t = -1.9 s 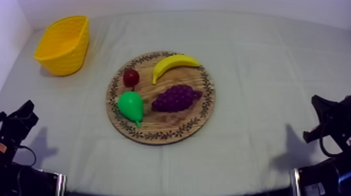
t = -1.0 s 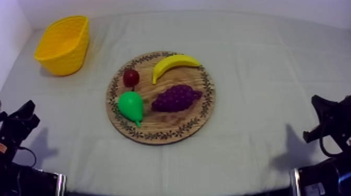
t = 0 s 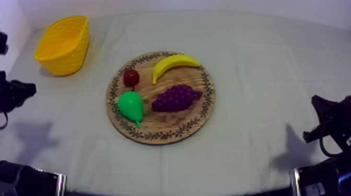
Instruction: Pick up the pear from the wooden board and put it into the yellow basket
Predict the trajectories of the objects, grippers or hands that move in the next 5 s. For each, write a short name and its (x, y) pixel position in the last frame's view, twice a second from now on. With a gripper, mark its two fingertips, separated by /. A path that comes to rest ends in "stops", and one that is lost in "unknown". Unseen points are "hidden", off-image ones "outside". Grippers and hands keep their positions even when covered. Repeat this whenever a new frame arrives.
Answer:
green pear: (131, 107) (131, 107) (131, 107) (131, 107) (131, 107) (131, 107) (131, 107) (131, 107) (132, 107) (132, 105) (127, 89)
robot's left gripper: (33, 93)/(33, 93) (47, 80)/(47, 80) (73, 93)/(73, 93) (104, 102)/(104, 102) (111, 108)/(121, 110) (109, 104)/(135, 110) (107, 103)/(144, 113) (111, 102)/(146, 110) (116, 106)/(148, 113) (118, 109)/(142, 114) (116, 83)/(141, 89)

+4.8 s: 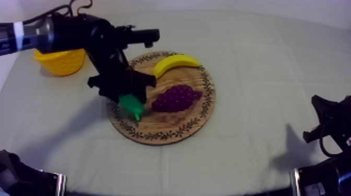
green pear: (131, 101) (122, 72) (113, 44) (92, 32) (68, 24) (44, 16) (54, 31) (60, 41) (64, 44) stops
robot's left gripper: (118, 99)/(142, 105) (108, 60)/(136, 64) (100, 46)/(128, 48) (65, 29)/(88, 27) (29, 18)/(49, 11) (36, 25)/(55, 19) (49, 41)/(67, 36) (52, 48)/(71, 43) (49, 50)/(74, 44) (45, 46)/(71, 39) (33, 34)/(60, 25)

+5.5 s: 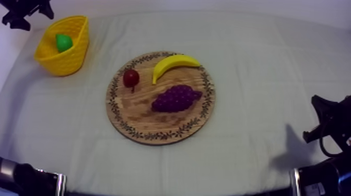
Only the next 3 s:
robot's left gripper: (27, 31)/(52, 23) (22, 41)/(42, 34) (18, 55)/(32, 49) (18, 71)/(28, 67) (24, 87)/(25, 86) (29, 99)/(29, 99) (30, 106)/(30, 106)

